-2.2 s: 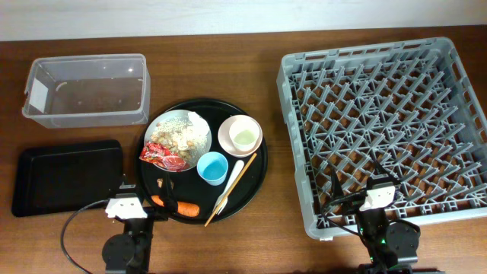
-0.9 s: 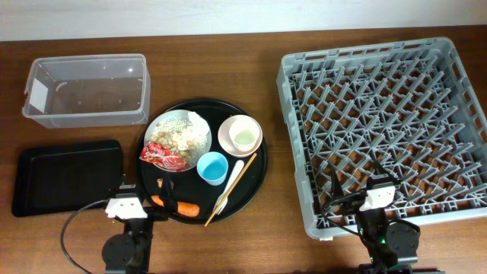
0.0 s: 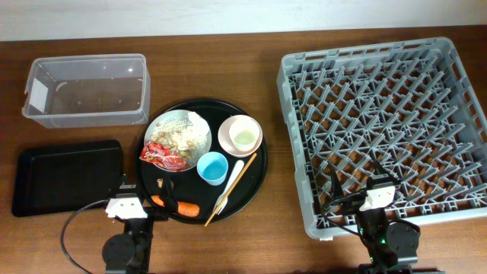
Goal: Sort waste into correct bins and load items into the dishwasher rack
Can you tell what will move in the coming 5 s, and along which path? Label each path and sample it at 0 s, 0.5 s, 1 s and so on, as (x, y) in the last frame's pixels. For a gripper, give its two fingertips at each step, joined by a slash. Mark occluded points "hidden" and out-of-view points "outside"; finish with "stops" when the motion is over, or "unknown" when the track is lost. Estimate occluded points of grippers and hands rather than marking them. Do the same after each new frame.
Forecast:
red wrapper: (162, 157) (162, 157) (162, 157) (162, 157) (163, 157) (164, 158) (164, 158) (168, 157) (171, 155) (170, 152) (166, 148)
robot's left gripper: (126, 176)/(166, 172) (126, 180)/(166, 176) (120, 172)/(162, 167) (124, 166)/(165, 160) (128, 167)/(161, 152) (143, 164)/(168, 150) (143, 166)/(166, 153) (142, 161)/(163, 149) (148, 158)/(157, 152) (153, 155)/(153, 155) (147, 144)/(147, 144)
robot's right gripper: (334, 170)/(374, 162) (334, 170)/(373, 164) (340, 169)/(380, 165) (342, 160)/(384, 157) (341, 161)/(382, 159) stops

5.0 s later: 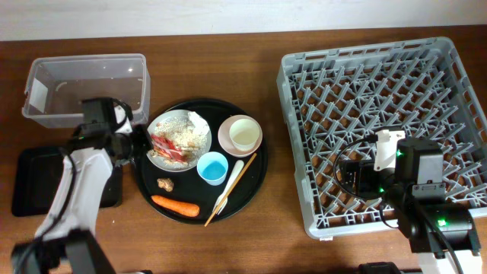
red wrapper: (166, 148) (142, 120) (119, 93) (113, 96) (111, 105) stops
crumpled white napkin: (198, 124) (198, 124) (198, 124) (198, 124) (198, 124) (198, 124) (192, 121) (166, 106) (139, 92) (123, 85) (126, 89)
robot's left gripper: (147, 144)/(147, 144) (129, 113)/(129, 113) (94, 82)/(95, 82) (125, 89)/(143, 82) (177, 113)/(194, 109) (186, 121)/(197, 119) (192, 120)/(193, 120) (190, 114)/(190, 114) (171, 99)/(171, 99) (95, 74)/(95, 74) (93, 84)/(115, 73)

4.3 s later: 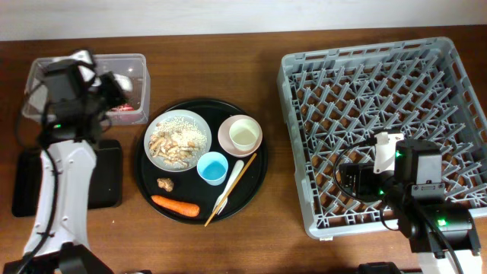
crumpled white napkin: (123, 83) (125, 87) (127, 91) (129, 95) hidden hidden hidden (129, 95) stops
blue cup: (212, 168) (212, 168) (212, 168) (212, 168) (228, 148) (244, 129) (261, 116) (279, 130) (286, 138) stops
robot's left gripper: (111, 82)/(111, 82) (90, 83)/(112, 71) (148, 128)/(169, 120) (189, 169)/(209, 167) (201, 170)/(201, 170) (197, 141)/(197, 141) (246, 112)/(246, 112) (268, 130)/(268, 130) (270, 134)/(270, 134) stops
robot's right gripper: (341, 168)/(382, 165) (341, 168)/(382, 165) (341, 168)/(382, 165) (341, 170)/(381, 167) (341, 171)/(381, 168) (339, 167)/(380, 165) (293, 165)/(312, 136) (290, 161)/(302, 125) (290, 157)/(302, 123) (290, 158)/(299, 125) (291, 154)/(298, 126)

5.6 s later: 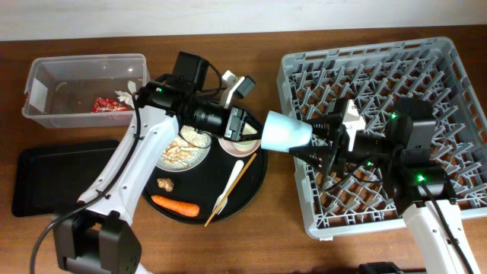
blue cup: (286, 132) (332, 129) (429, 133) (455, 162) (452, 168) (453, 168) (453, 168) (453, 168) (453, 168) hidden (453, 168)
cream cup: (244, 135) (244, 135) (244, 135) (244, 135) (244, 135) (244, 135) (244, 135) (246, 128) (254, 103) (273, 108) (283, 116)
pink bowl: (240, 136) (240, 136) (240, 136) (240, 136) (240, 136) (240, 136) (240, 136) (244, 148) stops
robot's left gripper: (262, 133)/(267, 134) (188, 134)/(198, 133) (166, 136)/(175, 136) (165, 137)/(174, 136) (165, 139)/(174, 138) (174, 126)/(192, 124) (224, 128)/(240, 131) (225, 137)/(225, 137) (248, 100)/(248, 100) (263, 107)/(263, 107) (271, 113)/(271, 113)
robot's right gripper: (292, 148)/(299, 127) (332, 141)/(352, 133) (428, 142)/(452, 151) (456, 158)/(476, 172) (441, 155)/(476, 180) (418, 122)/(454, 142) (352, 129)/(389, 132) (354, 132)/(392, 135) (330, 131)/(356, 123) (298, 131)/(298, 105) (282, 140)/(282, 114)

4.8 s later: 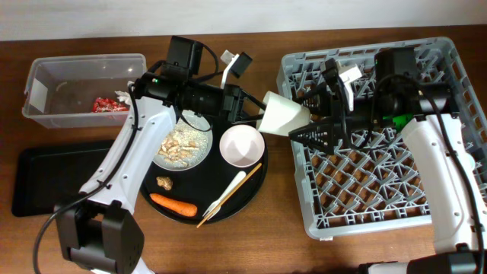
cream cup: (283, 116) (283, 116) (283, 115) (282, 114) (351, 113) (457, 115) (451, 127) (437, 132) stops
robot's left gripper: (271, 112)/(271, 112) (272, 113)/(272, 113) (272, 113)/(272, 113) (270, 113)/(272, 112) (204, 131)/(212, 131) (181, 127)/(189, 127) (181, 127)/(189, 127) (181, 127)/(189, 127) (179, 130)/(190, 130) (145, 139)/(159, 135) (137, 141)/(152, 137)
robot's right gripper: (290, 135)/(289, 107) (280, 140)/(281, 116) (279, 135)/(280, 111) (279, 133)/(281, 113) (353, 110)/(371, 110) (443, 116)/(464, 127) (438, 125)/(457, 136) (429, 123)/(461, 142) (400, 105)/(432, 120) (276, 130)/(303, 121) (250, 146)/(271, 140)

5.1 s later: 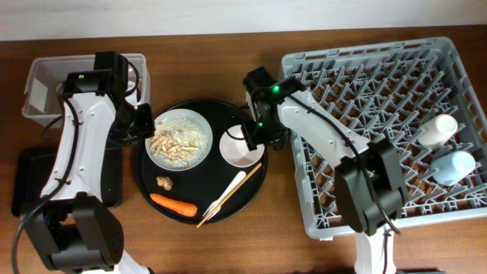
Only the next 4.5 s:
pink bowl: (242, 146) (242, 146) (238, 150) (294, 100) (381, 66) (411, 68) hidden hidden hidden hidden
robot's left gripper: (137, 141)/(152, 137) (137, 141)/(152, 137) (137, 141)/(152, 137) (137, 141)/(152, 136) (137, 139)/(152, 134) (137, 137)/(152, 133) (137, 135)/(152, 130) (137, 135)/(153, 130) (147, 133)/(165, 128) (202, 141)/(220, 141)
robot's right gripper: (249, 147)/(269, 141) (253, 148)/(265, 145) (259, 146)/(259, 146) (314, 84)/(314, 84) (427, 59)/(427, 59) (406, 76)/(406, 76) (381, 86)/(382, 86) (340, 103)/(378, 100) (311, 120)/(349, 120) (320, 128)/(359, 128)

